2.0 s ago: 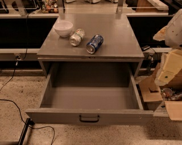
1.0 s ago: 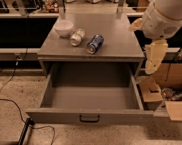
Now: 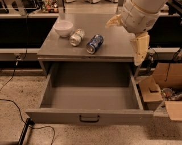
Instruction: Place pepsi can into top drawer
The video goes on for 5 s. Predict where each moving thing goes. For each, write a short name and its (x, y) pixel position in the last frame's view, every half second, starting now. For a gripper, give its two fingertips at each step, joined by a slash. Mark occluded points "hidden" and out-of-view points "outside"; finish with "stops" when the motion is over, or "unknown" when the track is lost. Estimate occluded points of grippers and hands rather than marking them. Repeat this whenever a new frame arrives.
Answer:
blue pepsi can: (95, 44) (95, 44) (95, 44) (95, 44) (95, 44) (95, 44) (95, 44) (95, 44) (97, 45) (98, 46) (98, 46)
robot gripper: (106, 27)/(137, 65) (100, 25)/(133, 57) (94, 23)/(129, 50) (89, 22)/(125, 44) (87, 24)/(122, 42) (86, 28)/(120, 42) (86, 34)/(118, 44) (86, 38)/(117, 48) (88, 42)/(111, 50) (91, 46)/(106, 52) (92, 46)/(104, 52)

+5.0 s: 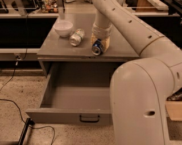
blue pepsi can: (98, 46) (100, 46) (105, 45) (105, 47) (105, 50) (103, 54) (99, 60) (94, 71) (94, 74) (97, 84) (102, 89)
robot gripper: (92, 46)/(104, 52) (93, 46)/(105, 52) (97, 45)/(110, 52) (97, 46)/(109, 55) (97, 48)/(108, 58) (96, 51)/(106, 63) (94, 56)/(101, 70) (89, 65)/(96, 79) (90, 68)/(95, 82) (93, 77)/(96, 92) (99, 81)/(98, 95)

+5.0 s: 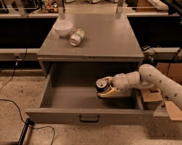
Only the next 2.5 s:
robot gripper: (99, 81)/(98, 95) (98, 82)/(98, 96) (98, 82)/(97, 97) (98, 83)/(97, 97) (97, 82)/(96, 97) (95, 78)/(101, 104)

